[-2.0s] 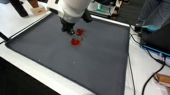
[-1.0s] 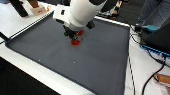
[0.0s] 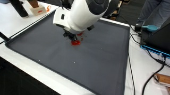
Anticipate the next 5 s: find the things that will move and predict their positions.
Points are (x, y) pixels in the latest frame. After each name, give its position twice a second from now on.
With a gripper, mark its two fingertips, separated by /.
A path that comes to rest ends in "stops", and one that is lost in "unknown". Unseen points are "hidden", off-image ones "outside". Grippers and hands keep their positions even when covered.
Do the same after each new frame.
thin wooden stick: (67, 38) (65, 36) (65, 33) (67, 29) (69, 26) (70, 27) (71, 28) (72, 31) (72, 35) (73, 36) (73, 37)
gripper: (65, 34)/(66, 36) (64, 33)/(66, 34) (63, 29)/(65, 31) (64, 24)/(66, 25) (66, 20)/(68, 21) (66, 20)/(68, 21) (68, 22)/(69, 22) (70, 27)/(71, 28) (69, 31)/(71, 31) (70, 33)/(72, 34) (71, 34)/(73, 34)

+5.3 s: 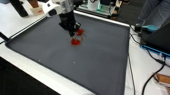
thin wooden stick: (74, 38) (74, 38) (74, 38) (73, 36) (71, 33) (71, 28) (73, 24) (75, 23) (76, 25) (78, 28) (81, 32)
gripper: (72, 35)/(73, 35) (72, 35)/(73, 35) (72, 35)/(73, 35) (71, 33)/(72, 33) (68, 28)/(70, 29) (68, 22)/(70, 22) (71, 18)/(73, 18) (72, 17)/(74, 18) (72, 17)/(74, 18) (74, 21)/(76, 21) (77, 27)/(79, 27)

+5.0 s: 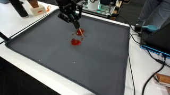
thin wooden stick: (81, 32) (83, 35) (84, 38) (85, 40) (83, 40) (82, 40) (81, 40) (80, 38) (78, 35) (75, 32) (73, 31)
gripper: (77, 27)/(79, 27) (80, 32)/(82, 31) (81, 35)/(82, 35) (80, 37)/(82, 36) (79, 37)/(80, 36) (78, 37)/(79, 36) (77, 37)/(78, 36) (76, 35)/(78, 35) (74, 31)/(75, 31) (71, 28)/(73, 28) (70, 27)/(71, 27)

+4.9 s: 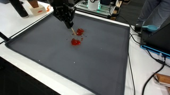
thin wooden stick: (73, 31) (73, 31) (69, 32) (67, 33) (66, 33) (65, 34) (65, 35) (65, 37) (65, 38) stops
gripper: (70, 27)/(71, 27) (70, 27)/(71, 27) (66, 28)/(68, 29) (64, 29)/(65, 30) (64, 28)/(65, 30) (63, 30)/(64, 31) (63, 32)/(63, 33) (64, 34)/(65, 35) stops

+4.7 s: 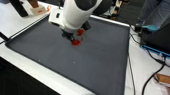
thin wooden stick: (66, 38) (66, 39) (64, 38) (61, 38) (60, 37) (60, 35) (64, 31) (67, 30) (70, 28) (72, 28) (72, 31)
gripper: (64, 35)/(65, 36) (64, 35)/(65, 36) (63, 35)/(64, 36) (60, 35)/(61, 36) (58, 34)/(59, 35) (57, 31)/(59, 32) (62, 26)/(64, 27) (68, 22)/(70, 23) (69, 22)/(71, 22) stops

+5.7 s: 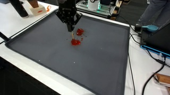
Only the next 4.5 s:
thin wooden stick: (73, 35) (74, 38) (74, 38) (74, 38) (74, 38) (74, 39) (74, 39) (74, 39) (73, 36) (72, 29)
gripper: (70, 29)/(72, 30) (72, 33)/(74, 34) (72, 33)/(74, 34) (71, 34)/(73, 34) (72, 35)/(73, 35) (72, 36)/(74, 37) (72, 36)/(73, 37) (72, 36)/(73, 37) (71, 33)/(73, 33) (69, 23)/(71, 24)

